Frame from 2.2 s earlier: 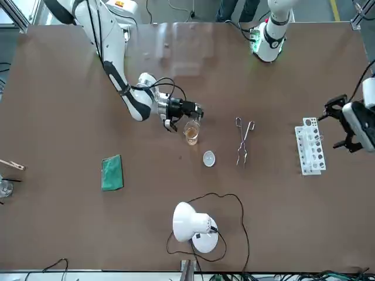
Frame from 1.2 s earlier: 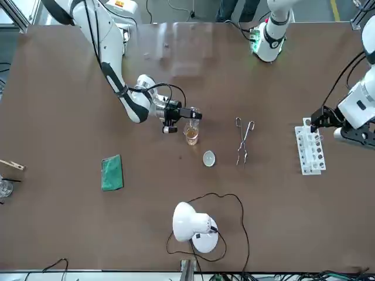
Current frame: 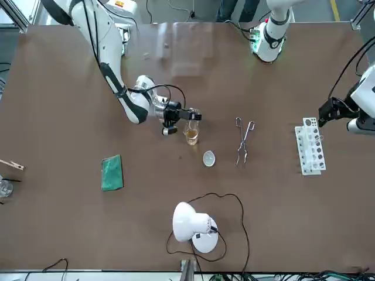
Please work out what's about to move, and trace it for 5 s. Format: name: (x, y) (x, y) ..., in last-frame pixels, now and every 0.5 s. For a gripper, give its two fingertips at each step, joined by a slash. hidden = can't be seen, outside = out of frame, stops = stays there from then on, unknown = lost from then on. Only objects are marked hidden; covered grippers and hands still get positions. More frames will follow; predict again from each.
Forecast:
small clear glass beaker: (193, 117) (193, 118) (190, 119) (188, 116) (178, 116) (162, 118) (136, 116) (114, 115) (97, 114) (96, 118) (97, 120)
left gripper: (202, 117)/(198, 117) (200, 115)/(197, 121) (198, 111)/(195, 124) (196, 109)/(193, 124) (185, 110)/(183, 124) (169, 113)/(168, 125) (143, 112)/(142, 123) (121, 110)/(121, 121) (103, 110)/(104, 121) (103, 114)/(104, 124) (103, 116)/(105, 125)

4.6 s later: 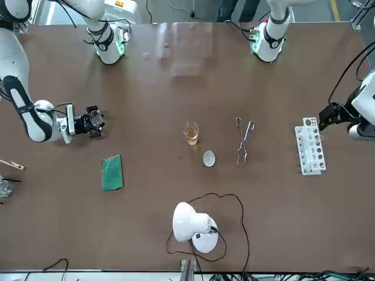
small clear glass beaker: (96, 119) (97, 120) (97, 122) (97, 124) stops
left gripper: (103, 115)/(104, 125) (104, 116)/(105, 126) (104, 118)/(106, 128) (105, 120)/(106, 130) (105, 121)/(107, 132) (105, 119)/(106, 134) (104, 118)/(106, 136) (103, 116)/(105, 136) (98, 119)/(102, 138) (96, 118)/(98, 138) (92, 116)/(95, 137)
right gripper: (320, 129)/(322, 129) (325, 130)/(328, 130) (326, 131)/(329, 131) (326, 131)/(328, 131) (326, 132)/(329, 132) (327, 135)/(329, 135) (328, 138)/(330, 138) stops

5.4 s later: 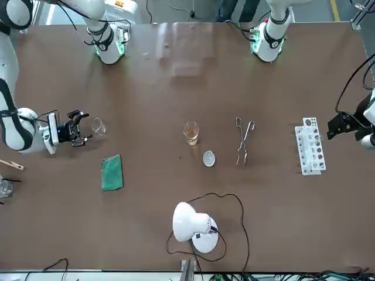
left gripper: (89, 115)/(92, 136) (85, 114)/(88, 138) (87, 113)/(91, 137) (82, 109)/(84, 133) (74, 109)/(73, 133) (76, 114)/(73, 135) (81, 114)/(76, 133) (84, 115)/(73, 129) (77, 118)/(60, 126) (52, 115)/(29, 121) (36, 111)/(11, 110)
right gripper: (328, 138)/(330, 138) (328, 138)/(330, 138) (328, 138)/(330, 138) (328, 136)/(330, 136) (328, 123)/(330, 123) (334, 124)/(336, 124) (343, 124)/(346, 124) (339, 124)/(341, 124) (329, 124)/(331, 124) stops

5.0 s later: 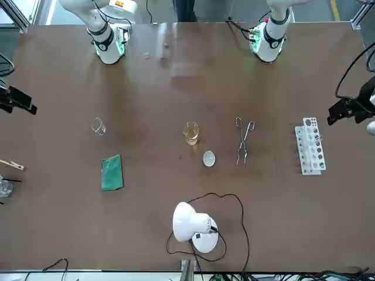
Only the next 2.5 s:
left gripper: (36, 111)/(11, 110) (29, 107)/(4, 105) (33, 111)/(7, 110) (37, 114)/(12, 112) (36, 98)/(12, 96) (36, 93)/(12, 92)

